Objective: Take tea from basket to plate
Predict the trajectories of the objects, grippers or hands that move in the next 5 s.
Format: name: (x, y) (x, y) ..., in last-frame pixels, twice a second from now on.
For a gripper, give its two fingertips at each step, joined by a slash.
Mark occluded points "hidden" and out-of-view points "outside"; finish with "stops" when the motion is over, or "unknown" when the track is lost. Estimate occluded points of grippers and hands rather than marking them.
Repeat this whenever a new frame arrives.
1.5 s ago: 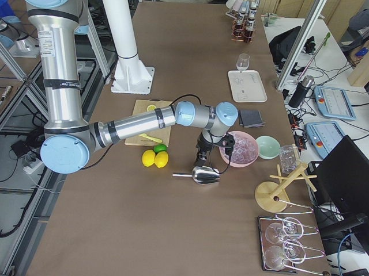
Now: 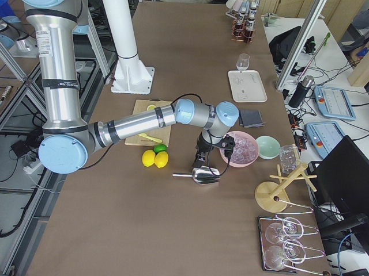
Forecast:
copper wire basket: (243, 28) (243, 28) (243, 28) (243, 28) (243, 28) (243, 28) (243, 26) (240, 22) (233, 17) (225, 13) (220, 24)
tea bottle: (249, 28) (249, 28) (249, 28) (249, 28) (249, 28) (249, 28) (250, 26) (247, 23) (240, 19) (232, 15) (229, 26)
tea bottle: (239, 23) (239, 23) (239, 23) (239, 23) (240, 23) (240, 23) (240, 21) (236, 17) (227, 13) (218, 9) (214, 20)
tea bottle: (251, 17) (251, 17) (251, 17) (251, 17) (251, 17) (251, 17) (250, 16) (245, 13) (236, 10) (227, 6) (224, 14)
robot's right gripper: (197, 149)/(194, 166) (197, 150)/(194, 166) (197, 150)/(194, 166) (196, 151)/(192, 168) (196, 152)/(192, 168) (196, 152)/(192, 169) (196, 153)/(192, 169) (197, 154)/(192, 170) (197, 154)/(192, 170) (197, 153)/(193, 170) (196, 155)/(191, 172)

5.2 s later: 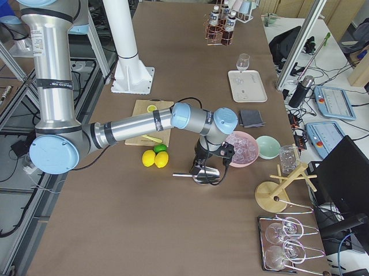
copper wire basket: (219, 28) (206, 37) (193, 45) (186, 52) (190, 56) (194, 59) (195, 64) (195, 68) (195, 70) stops
tea bottle: (228, 29) (216, 39) (203, 49) (196, 56) (199, 59) (203, 62) (203, 66) (204, 70) (202, 72) (200, 73) (198, 74)
tea bottle: (213, 23) (200, 31) (188, 40) (181, 46) (184, 51) (187, 56) (188, 61) (188, 65) (187, 66) stops
tea bottle: (224, 17) (211, 26) (199, 35) (192, 42) (195, 44) (199, 47) (199, 51) (199, 55) (199, 57) stops
robot's left gripper: outside (214, 1)/(210, 2) (198, 15)/(195, 15) (195, 18)/(192, 18) (191, 24)/(188, 24) (192, 26)/(188, 26) (194, 30)/(190, 30) (192, 35)/(188, 35) (188, 39)/(184, 39) stops

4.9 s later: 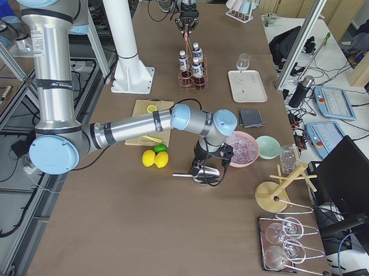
robot's right gripper: (195, 156)/(190, 173) (196, 155)/(191, 172) (202, 147)/(198, 164) (215, 129)/(209, 142) (216, 109)/(208, 120) (213, 95)/(205, 105) (209, 82)/(201, 92) (211, 62)/(202, 70) (202, 59)/(194, 66) (200, 57)/(193, 64) (197, 60)/(194, 62)

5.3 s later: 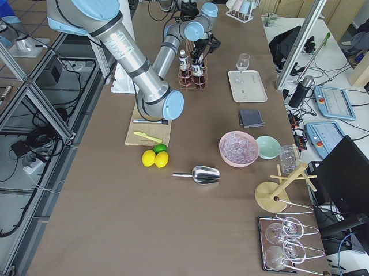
copper wire basket: (193, 71) (194, 69) (196, 67) (197, 60) (197, 53) (197, 45) (200, 34) (206, 25) (213, 17) (220, 12) (227, 12)
tea bottle: (198, 73) (208, 64) (217, 55) (228, 62) (238, 71) (248, 80) (250, 85) (249, 84) stops
tea bottle: (184, 67) hidden hidden hidden hidden (190, 41) (192, 30) (198, 22) (205, 14) (212, 10) (219, 10)
tea bottle: (198, 58) (199, 58) (200, 57) (200, 50) (201, 43) (201, 36) (204, 24) (210, 17) (215, 9) (222, 6) (229, 5)
robot's left gripper: (188, 38)/(185, 38) (188, 38)/(185, 38) (188, 38)/(185, 38) (192, 33)/(189, 33) (197, 24)/(193, 24) (200, 11)/(196, 11) outside outside outside outside outside
robot's right gripper: (197, 59)/(194, 61) (205, 52)/(202, 55) (226, 40)/(223, 43) (239, 42)/(236, 45) (250, 55)/(247, 59) (254, 67)/(251, 70) (254, 72)/(251, 76) (253, 70)/(250, 73) (250, 70)/(247, 73) (253, 61)/(247, 70) (243, 56)/(237, 67)

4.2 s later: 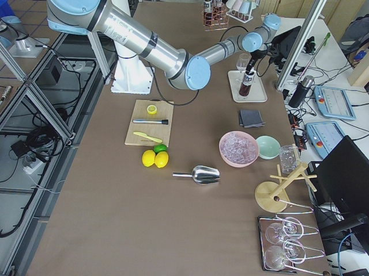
copper wire basket: (216, 13) (223, 12) (230, 15) (236, 21) (239, 24) (240, 26) (242, 27) stops
tea bottle: (208, 10) (215, 10) (223, 12) (230, 16) (233, 19) (235, 21) (236, 22) stops
tea bottle: (218, 6) (225, 5) (233, 7) (239, 12) (243, 15) (245, 16) (246, 17) stops
robot's right gripper: (250, 69)/(247, 73) (251, 56)/(245, 66) (232, 62)/(227, 73) (207, 81)/(202, 93) (192, 104)/(187, 118) (181, 132)/(179, 148) (184, 147)/(182, 165) (185, 154)/(180, 174) (181, 155)/(174, 173) stops

